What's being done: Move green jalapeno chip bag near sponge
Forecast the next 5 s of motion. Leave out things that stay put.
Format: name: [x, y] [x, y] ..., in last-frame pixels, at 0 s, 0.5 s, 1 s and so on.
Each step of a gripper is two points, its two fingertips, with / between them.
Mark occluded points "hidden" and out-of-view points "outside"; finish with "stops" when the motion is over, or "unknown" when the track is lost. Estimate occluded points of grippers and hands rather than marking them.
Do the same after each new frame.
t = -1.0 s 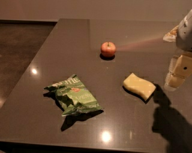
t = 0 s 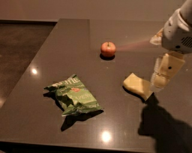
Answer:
green jalapeno chip bag: [73, 96] [73, 96] [73, 96] [73, 96] [73, 96] [73, 96] [73, 95] [74, 93] [78, 87] [83, 75] [91, 69]
robot gripper: [155, 90]/[151, 42] [133, 99]/[132, 51] [114, 105]/[114, 57] [94, 112]/[97, 63] [83, 118]/[85, 71] [78, 119]/[81, 78] [77, 114]/[79, 90] [79, 105]/[80, 96] [84, 95]/[85, 90] [89, 83]/[90, 78] [97, 76]/[98, 71]

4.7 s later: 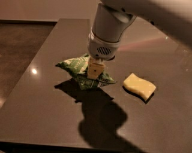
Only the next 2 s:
green jalapeno chip bag: [86, 72] [94, 68] [99, 69] [103, 72] [106, 75]
robot gripper: [92, 79]/[93, 74] [100, 75]/[101, 70] [105, 77]/[106, 67] [108, 82]/[109, 65] [111, 87]/[112, 64]

